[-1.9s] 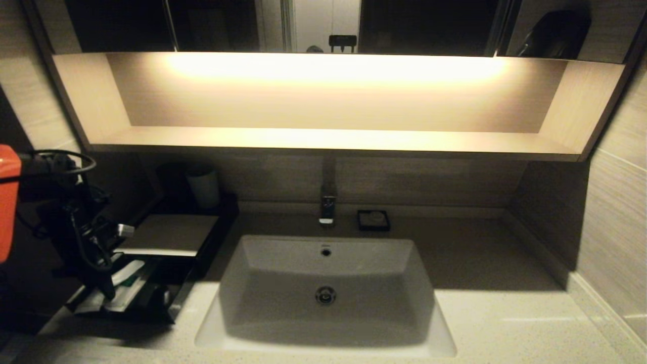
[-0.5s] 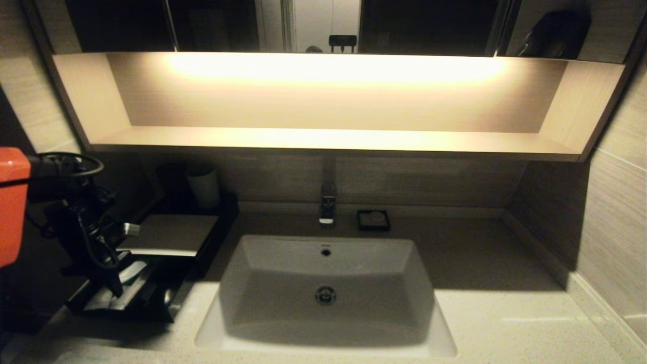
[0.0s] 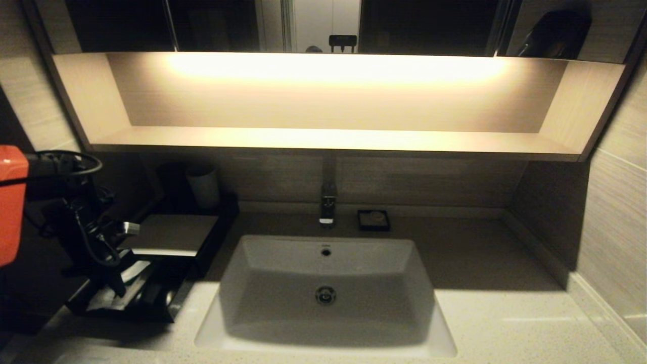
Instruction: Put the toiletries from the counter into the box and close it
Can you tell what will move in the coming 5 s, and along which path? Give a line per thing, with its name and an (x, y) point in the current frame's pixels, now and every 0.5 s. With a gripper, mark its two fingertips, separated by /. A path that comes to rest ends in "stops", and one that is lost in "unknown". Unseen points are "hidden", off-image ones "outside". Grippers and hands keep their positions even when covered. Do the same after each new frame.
left gripper: (122, 296)/(125, 287) (129, 295)/(132, 286) (132, 293)/(135, 284) (135, 291)/(138, 283) (137, 289)/(140, 281) (138, 287)/(141, 279) (138, 284)/(141, 276) (135, 281)/(139, 273) (133, 281)/(138, 272) stops

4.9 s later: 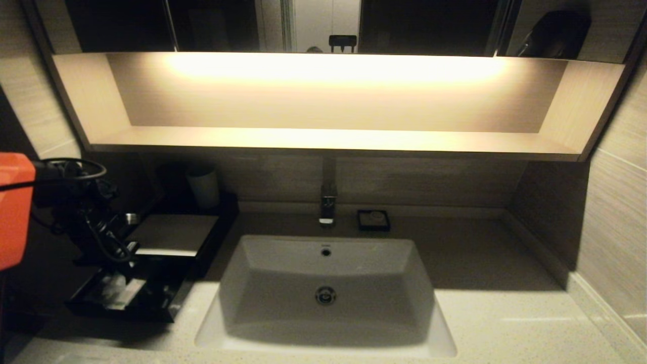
left gripper: (128, 282)/(136, 269) (126, 283)/(138, 268) (116, 281)/(140, 265) (111, 280)/(142, 262) (107, 271)/(140, 254) (103, 264)/(131, 253) (80, 289)/(108, 280) (59, 315)/(85, 307) (61, 345)/(75, 318) (71, 363)/(83, 340) (72, 363)/(89, 354)

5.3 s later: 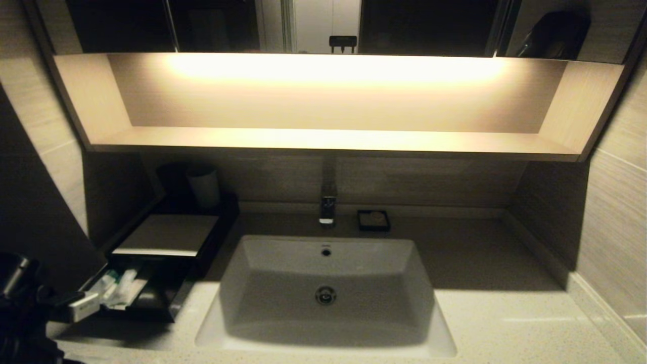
left gripper: (73, 363)/(93, 363) (81, 363)/(101, 363) (86, 363)/(107, 363) (89, 363)/(110, 363) (91, 363)/(112, 363) (94, 363)/(114, 363) (97, 363)/(117, 363) (101, 363)/(119, 363) (103, 363)/(120, 363) stops

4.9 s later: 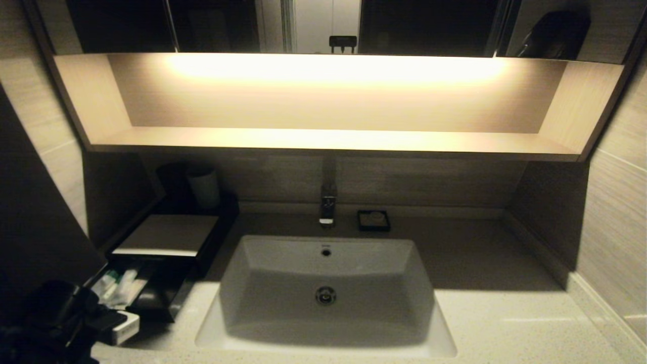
small white toiletry sachet: (105, 361) (111, 362) (115, 362) (118, 362) (122, 362) (125, 362) (130, 362) (136, 358) (144, 328) (139, 286) (134, 280)
left gripper: (107, 363)/(119, 363) (115, 363)/(120, 363) (117, 363)/(121, 363) (118, 363)/(122, 363) (120, 363)/(124, 363) (121, 363)/(125, 363) (123, 363)/(127, 363) (125, 362)/(129, 362) (133, 339)/(136, 333) (130, 295)/(133, 288) (130, 274)/(134, 266)

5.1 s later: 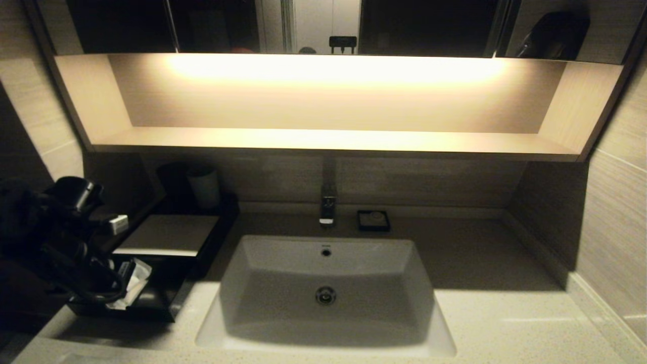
small white toiletry sachet: (133, 279) (136, 272) (136, 274) (136, 283) (143, 282) (150, 279) (155, 276) (161, 272) stops
left gripper: (130, 271)/(134, 263) (132, 275)/(137, 266) (128, 285)/(132, 277) (125, 296)/(130, 288) (135, 293)/(139, 285) (143, 288)/(147, 281) (149, 285)/(153, 278) (156, 282)/(160, 275) (161, 279)/(165, 272) stops

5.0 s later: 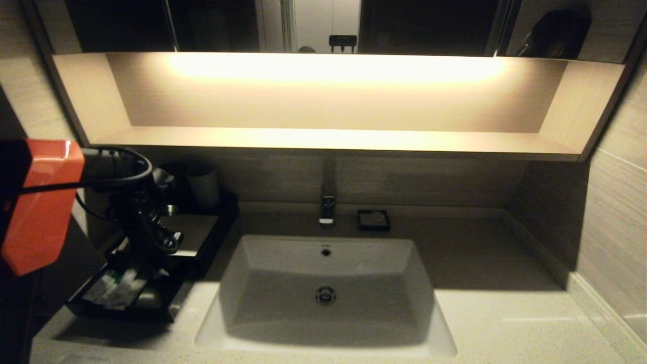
left gripper: (163, 279)/(169, 272) (156, 280)/(174, 271) (149, 279)/(180, 271) (141, 279)/(180, 272) (123, 278)/(170, 270) (102, 296)/(136, 279) (78, 324)/(99, 298) (60, 350)/(78, 322) (58, 361)/(77, 337) (65, 363)/(85, 348) (68, 363)/(89, 357)

